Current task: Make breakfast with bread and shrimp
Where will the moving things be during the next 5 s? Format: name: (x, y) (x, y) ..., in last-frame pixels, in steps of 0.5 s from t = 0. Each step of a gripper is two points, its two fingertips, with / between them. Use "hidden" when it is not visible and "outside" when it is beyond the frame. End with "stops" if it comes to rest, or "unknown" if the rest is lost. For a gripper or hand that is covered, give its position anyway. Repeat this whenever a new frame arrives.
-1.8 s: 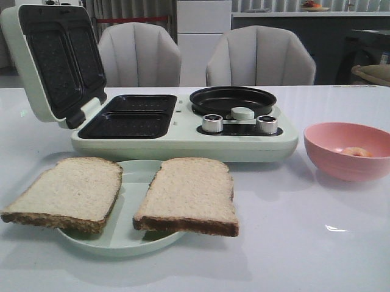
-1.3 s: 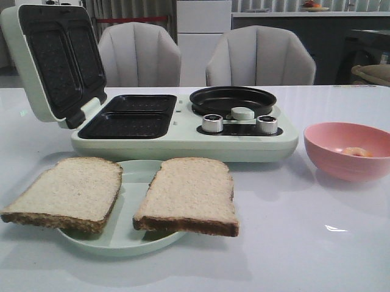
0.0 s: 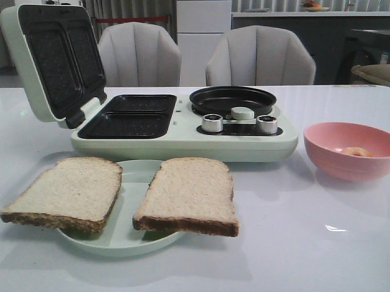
bread slice: (66, 193) (66, 193) (66, 193) (66, 193) (66, 193) (66, 193) (66, 193) (69, 181) (77, 152) (92, 106) (122, 27)
robot's left gripper: outside outside outside outside outside outside (24, 176)/(8, 234) (41, 179)/(24, 232) (33, 195)/(29, 209) (49, 74)/(49, 87) (82, 3)/(84, 14)

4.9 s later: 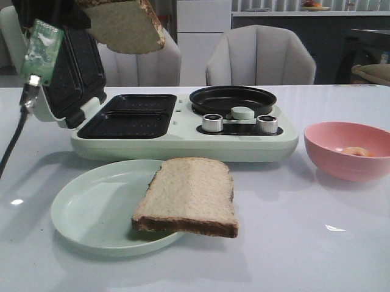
bread slice: (122, 24) (122, 34) (130, 56) (137, 78) (140, 90) (142, 98) (143, 102) stops
robot's left gripper: (81, 5)/(83, 16) (96, 20)/(98, 29) (121, 54)/(122, 62) (116, 80)/(118, 87) (117, 81)/(121, 95) (118, 79)/(130, 105) (110, 68)/(127, 92) outside/(125, 8) outside outside outside

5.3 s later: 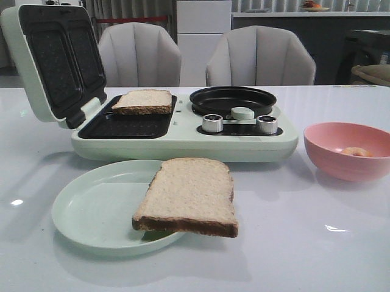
bread slice: (188, 196) (188, 196) (188, 196) (188, 196) (188, 196) (188, 196) (188, 196) (188, 196) (186, 195) (182, 147) (160, 82)
robot's right gripper: outside outside outside outside outside (388, 27)/outside (268, 130)/(314, 151) (213, 165)/(252, 187) (194, 175)/(224, 197) (198, 123)/(211, 136) (173, 41)/(184, 55)

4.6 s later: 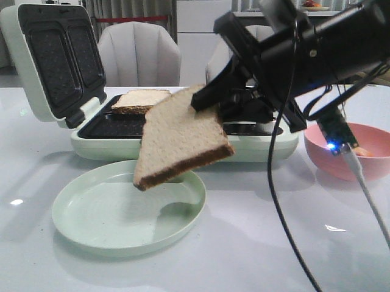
bread slice: (181, 137) (154, 70) (135, 83) (126, 102) (126, 110) stops
robot's right gripper: (194, 98)/(206, 111) (166, 38)/(177, 51) (145, 59)/(156, 68) (137, 87)/(148, 95) (132, 88)/(160, 103) (143, 0)/(176, 11) outside outside outside outside outside

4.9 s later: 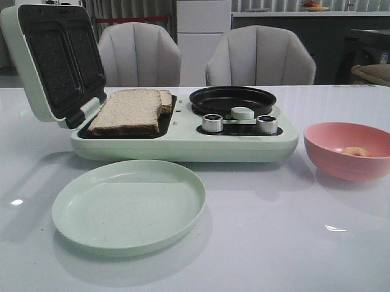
mint green sandwich maker lid: (55, 64) (55, 64) (55, 64) (55, 64) (55, 64) (55, 64) (55, 64) (55, 64) (63, 63) (84, 65) (121, 93)
robot's left gripper: outside outside outside outside outside outside outside outside (18, 34)/(25, 20) (71, 14)/(76, 2) (148, 69)/(154, 66)

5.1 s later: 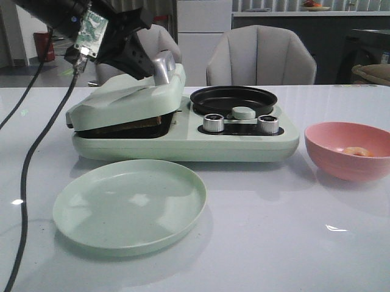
robot's left gripper: (150, 75)/(155, 72) (147, 85)/(152, 83) (75, 41)/(82, 41) outside outside stops
robot's right gripper: outside outside outside outside outside outside outside outside outside outside (378, 129)/outside

